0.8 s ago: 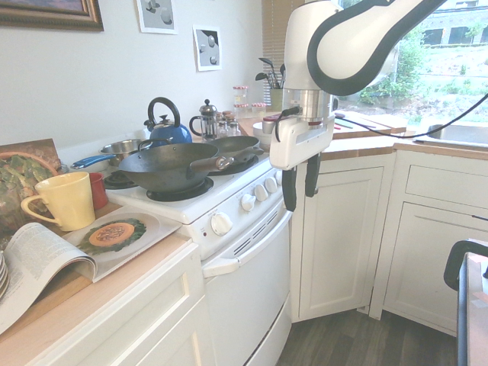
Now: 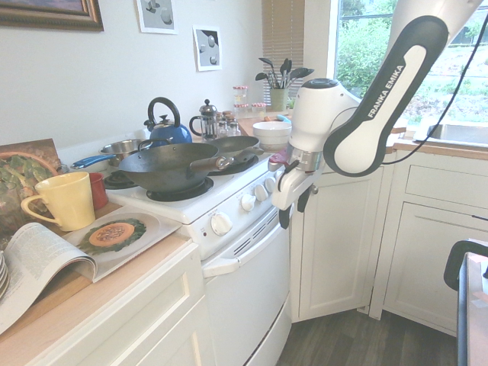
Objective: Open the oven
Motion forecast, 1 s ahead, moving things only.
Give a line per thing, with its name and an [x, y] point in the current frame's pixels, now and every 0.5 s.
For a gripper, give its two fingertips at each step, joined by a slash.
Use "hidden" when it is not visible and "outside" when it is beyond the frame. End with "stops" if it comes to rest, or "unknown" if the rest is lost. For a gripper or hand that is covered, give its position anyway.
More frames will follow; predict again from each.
robot gripper: [284, 228]/[301, 211] [258, 237]/[275, 222] [272, 258]/[288, 242]

